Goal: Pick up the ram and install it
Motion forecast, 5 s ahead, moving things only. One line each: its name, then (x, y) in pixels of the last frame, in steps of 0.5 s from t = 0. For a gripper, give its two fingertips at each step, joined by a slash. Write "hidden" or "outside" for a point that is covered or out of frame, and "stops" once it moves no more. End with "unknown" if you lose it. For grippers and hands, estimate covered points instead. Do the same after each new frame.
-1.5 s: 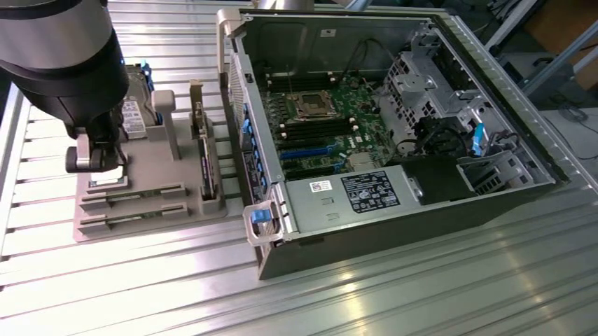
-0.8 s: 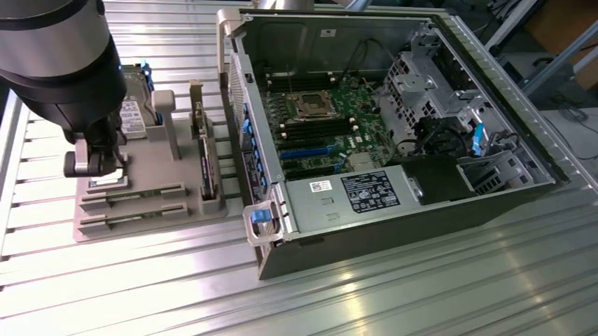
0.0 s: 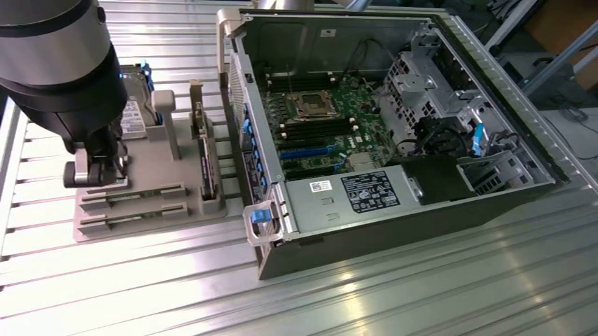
gripper: (115, 147)/(114, 168) (118, 153)/(117, 174) (121, 155)/(121, 175) (123, 156)/(123, 176) (126, 158)/(127, 177) (127, 159)/(129, 178) (128, 162)/(130, 181) (129, 168)/(131, 188) (129, 172)/(132, 192) (130, 176)/(133, 196) (131, 179)/(134, 199)

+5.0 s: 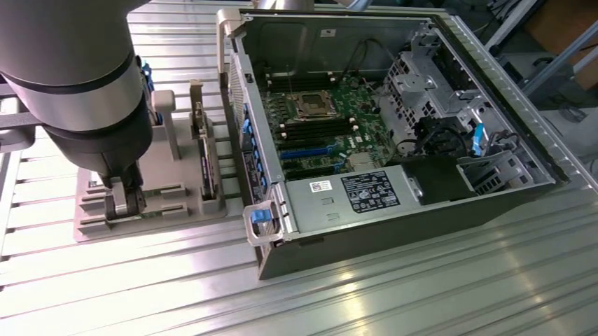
gripper: (131, 179)/(134, 199) (133, 183)/(136, 203) (135, 186)/(138, 205) (136, 189)/(139, 207) (138, 191)/(140, 209) (139, 193)/(141, 211) (140, 195)/(142, 213) (141, 196)/(143, 214) (141, 198)/(144, 216) stops

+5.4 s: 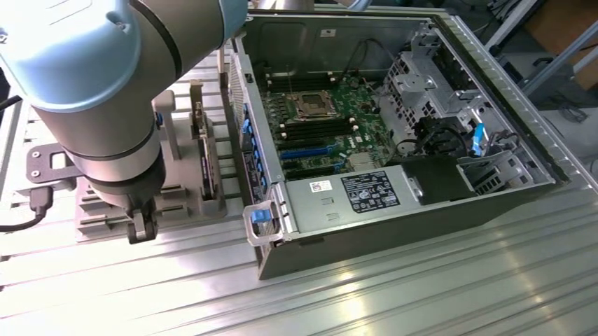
green RAM stick: (133, 216) (133, 216) (132, 215) (132, 215) (132, 214) (132, 214) (130, 212) (128, 209) (126, 205) (124, 201) (122, 199)
gripper: (143, 202)/(146, 219) (140, 198)/(142, 215) (137, 197)/(139, 215) (138, 205)/(138, 207) (138, 205)/(138, 206) (137, 203)/(137, 204) (135, 199)/(135, 200) (133, 196)/(133, 197) (131, 193)/(132, 195) (130, 190)/(130, 191) (128, 187)/(128, 189)

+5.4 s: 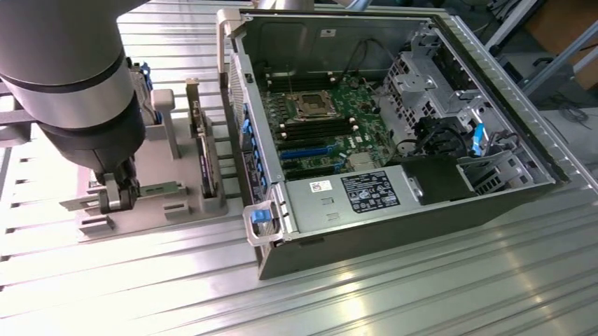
green RAM stick: (121, 197) (116, 191) (113, 185) (109, 180) (106, 175) (101, 168) (96, 160) (90, 152) stops
gripper: (126, 184)/(127, 185) (124, 178)/(124, 180) (121, 172)/(121, 174) (118, 167)/(118, 168) (114, 161)/(114, 162) (111, 155)/(111, 157) (107, 147)/(107, 149) (102, 139)/(102, 140) (99, 134)/(99, 136) (101, 135)/(101, 136) (107, 135)/(107, 137)

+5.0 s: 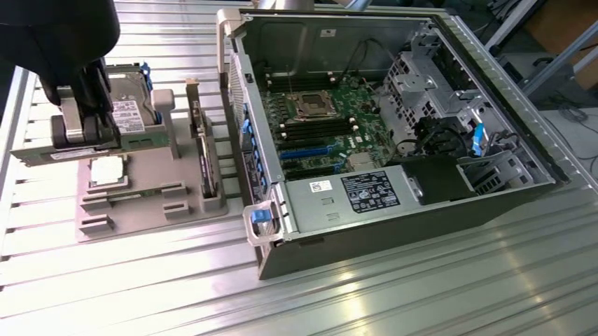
green RAM stick: (92, 148) (121, 147) (156, 144) (182, 143) (207, 141) (231, 139) (255, 138) (278, 136) (302, 132) (325, 127) (345, 124)
gripper: (107, 135)/(107, 137) (140, 133)/(141, 135) (170, 131)/(170, 133) (195, 130)/(196, 131) (220, 128)/(220, 130) (239, 127)/(240, 128) (265, 125)/(265, 126) (290, 122)/(291, 124) (311, 119)/(311, 121) (330, 117)/(331, 118) (357, 114)/(358, 115)

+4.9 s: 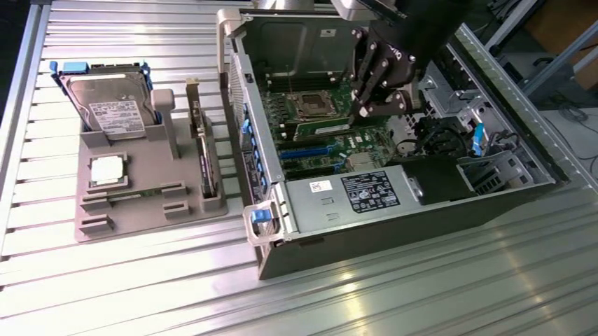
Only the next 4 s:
green RAM stick: (343, 124) (352, 124) (363, 122) (377, 120) (394, 113) (404, 104) (404, 94) (396, 77) (395, 74)
gripper: (353, 114)/(353, 115) (363, 113)/(363, 115) (373, 112)/(374, 113) (390, 109)/(390, 110) (407, 103)/(408, 104) (420, 93)/(420, 94) (415, 80)/(416, 81) (407, 61)/(408, 62) (407, 61)/(407, 62)

